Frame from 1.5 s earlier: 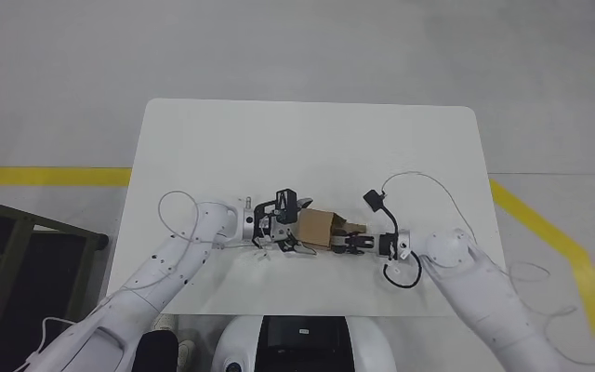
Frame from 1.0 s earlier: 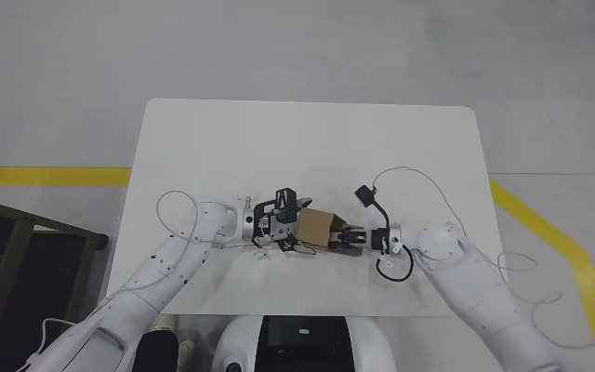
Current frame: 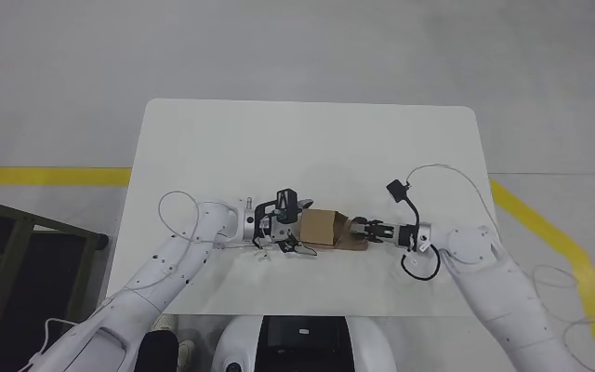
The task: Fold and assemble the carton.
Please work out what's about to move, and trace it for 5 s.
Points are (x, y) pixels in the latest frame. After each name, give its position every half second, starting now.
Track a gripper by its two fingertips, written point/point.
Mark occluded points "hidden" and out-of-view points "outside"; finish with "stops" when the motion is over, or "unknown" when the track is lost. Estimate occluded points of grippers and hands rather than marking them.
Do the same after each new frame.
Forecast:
robot's right gripper: (348, 227)/(349, 227) (343, 219)/(343, 219) (335, 227)/(335, 228) (329, 226)/(329, 226) (322, 229)/(322, 229) (320, 228)/(320, 228) (330, 225)/(330, 225) (354, 223)/(354, 223) (363, 237)/(369, 239) (355, 242)/(362, 245) (344, 238)/(352, 242)

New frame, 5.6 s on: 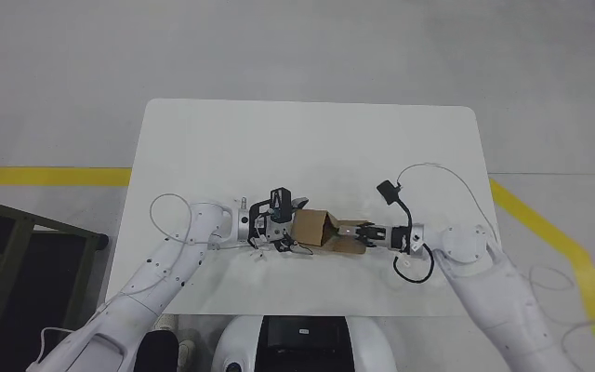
robot's right gripper: (337, 229)/(343, 233) (328, 229)/(338, 231) (324, 227)/(336, 229) (335, 221)/(350, 227) (338, 221)/(348, 228) (331, 221)/(337, 229) (331, 231)/(335, 237) (334, 239)/(337, 242) (334, 242)/(337, 244) (332, 241)/(335, 243) (328, 238)/(330, 239)

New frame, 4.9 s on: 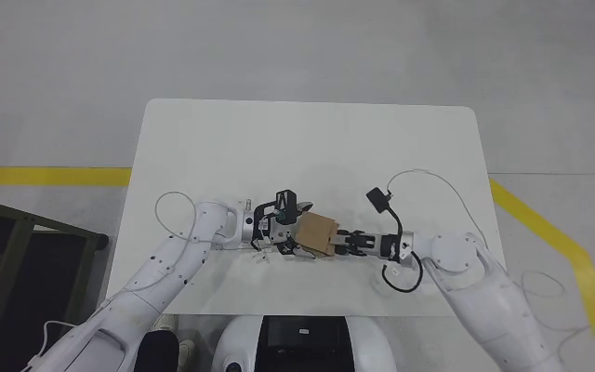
robot's left gripper: (311, 204)/(314, 259) (310, 204)/(313, 259) (309, 204)/(312, 258) (309, 203)/(312, 258) (311, 204)/(313, 259) (311, 204)/(314, 258) (307, 199)/(311, 255) (251, 163)/(264, 216) (196, 126)/(226, 167) (174, 117)/(209, 154) (174, 117)/(209, 154)
robot's right gripper: (329, 239)/(331, 240) (326, 235)/(331, 238) (333, 234)/(337, 237) (341, 242)/(341, 242) (333, 246)/(333, 246) (326, 242)/(326, 242) (335, 235)/(338, 237) (334, 232)/(346, 238) (332, 234)/(350, 236) (312, 254)/(336, 243) (282, 288)/(305, 272)

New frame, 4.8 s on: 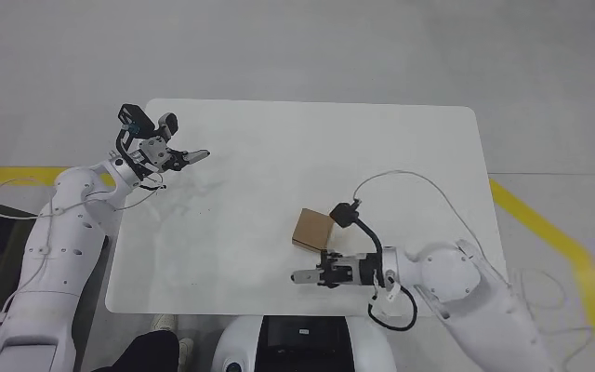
brown cardboard carton: (313, 231) (313, 231) (316, 221) (318, 215) (318, 215) (318, 214) (318, 212) (313, 206) (316, 187) (339, 171) (396, 161)
robot's right gripper: (293, 279)/(316, 262) (279, 283)/(304, 274) (302, 250)/(331, 246) (308, 256)/(340, 224) (312, 257)/(345, 213) (311, 248)/(343, 206) (310, 238)/(343, 202) (307, 231)/(331, 204) (315, 209)/(336, 185) (350, 197)/(358, 168) (411, 201)/(393, 162)

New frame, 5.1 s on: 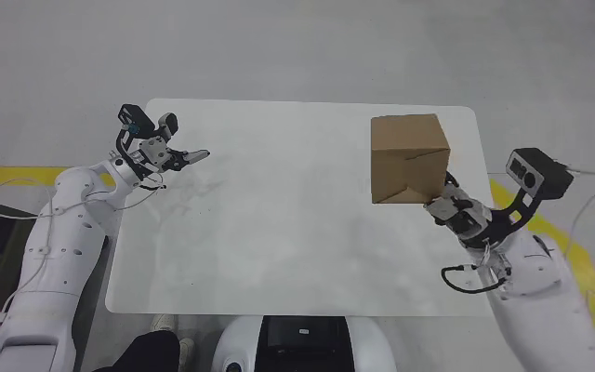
brown cardboard carton: (409, 159) (434, 150) (397, 154) (350, 176) (368, 190) (393, 194) (398, 198) (391, 201) stops
robot's right gripper: (427, 202)/(405, 158) (473, 191)/(435, 140) (400, 191)/(382, 154) (350, 200)/(360, 180) (363, 204)/(388, 195) (387, 207)/(419, 199) (385, 209)/(416, 204) (379, 205)/(420, 196) (405, 181)/(448, 168) (423, 170)/(469, 159) (423, 170)/(469, 159)

